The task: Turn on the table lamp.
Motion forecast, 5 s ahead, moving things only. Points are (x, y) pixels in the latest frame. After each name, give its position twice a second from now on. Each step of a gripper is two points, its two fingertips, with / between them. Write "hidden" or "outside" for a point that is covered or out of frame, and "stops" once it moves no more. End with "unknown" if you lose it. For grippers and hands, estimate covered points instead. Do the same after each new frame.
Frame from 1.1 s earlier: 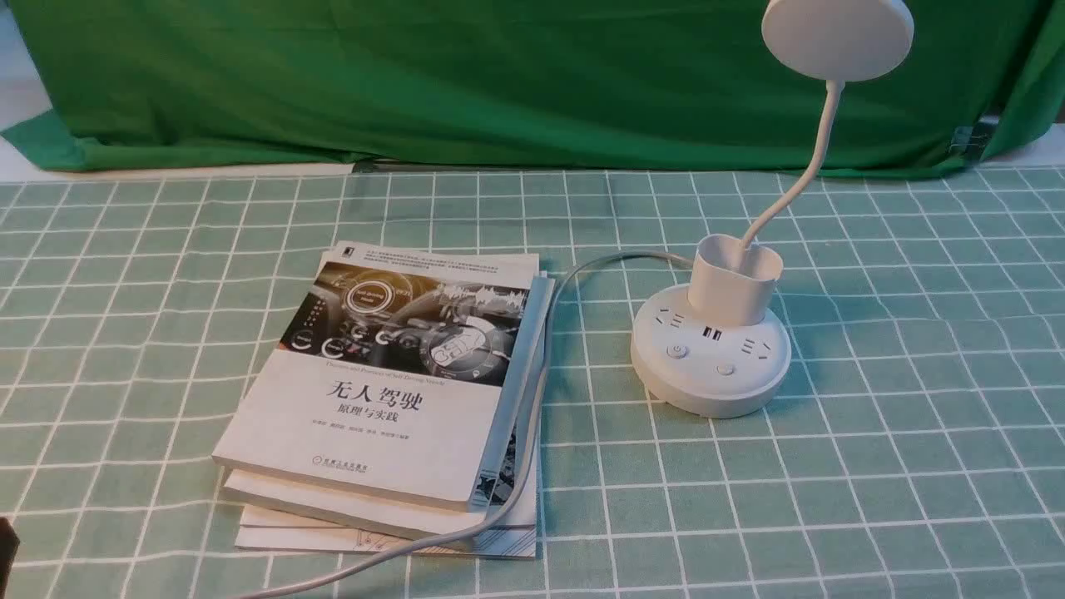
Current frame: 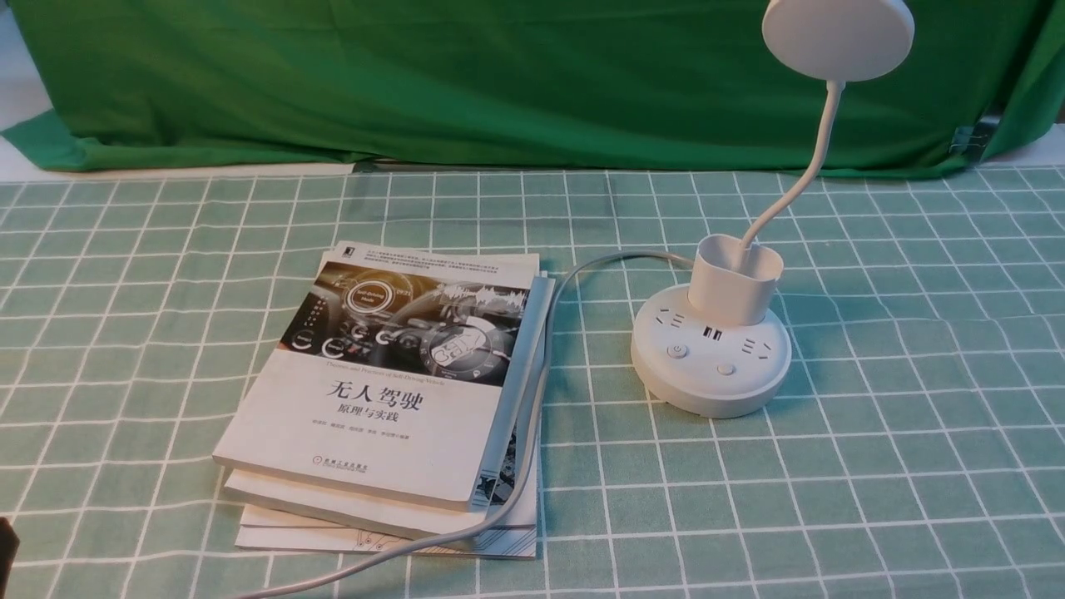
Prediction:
robot's right gripper: outside outside outside outside (984, 353)/(988, 351) (760, 357)/(763, 355) (731, 349)/(734, 348) (727, 361)/(730, 359) (724, 364)/(727, 362) (723, 368)/(726, 367) (828, 318)/(832, 316)

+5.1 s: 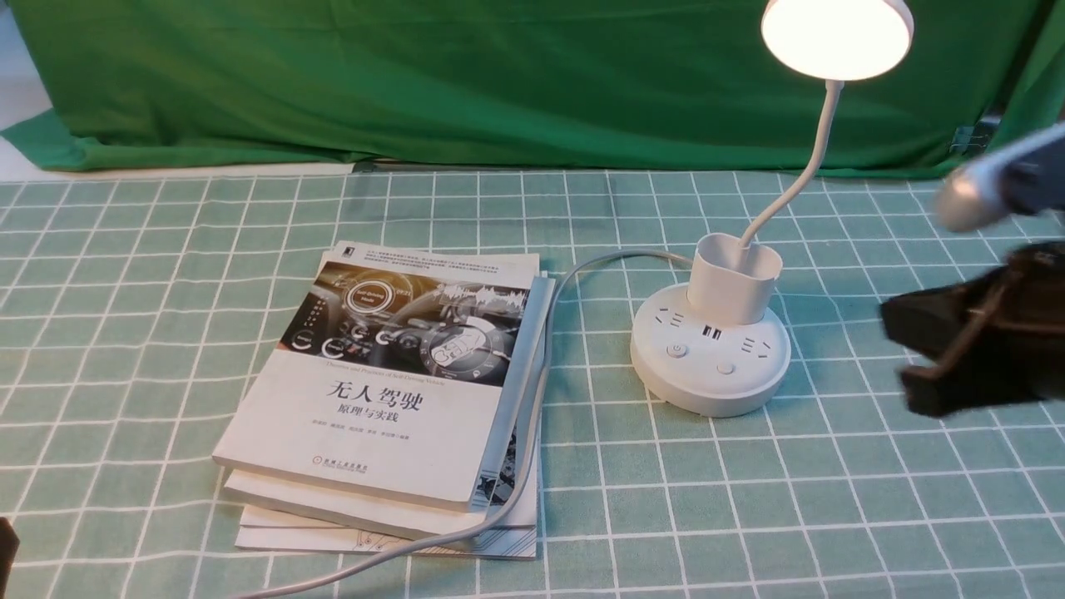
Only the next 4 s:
robot's right gripper: (896, 312)/(902, 310) outside outside outside outside outside stops

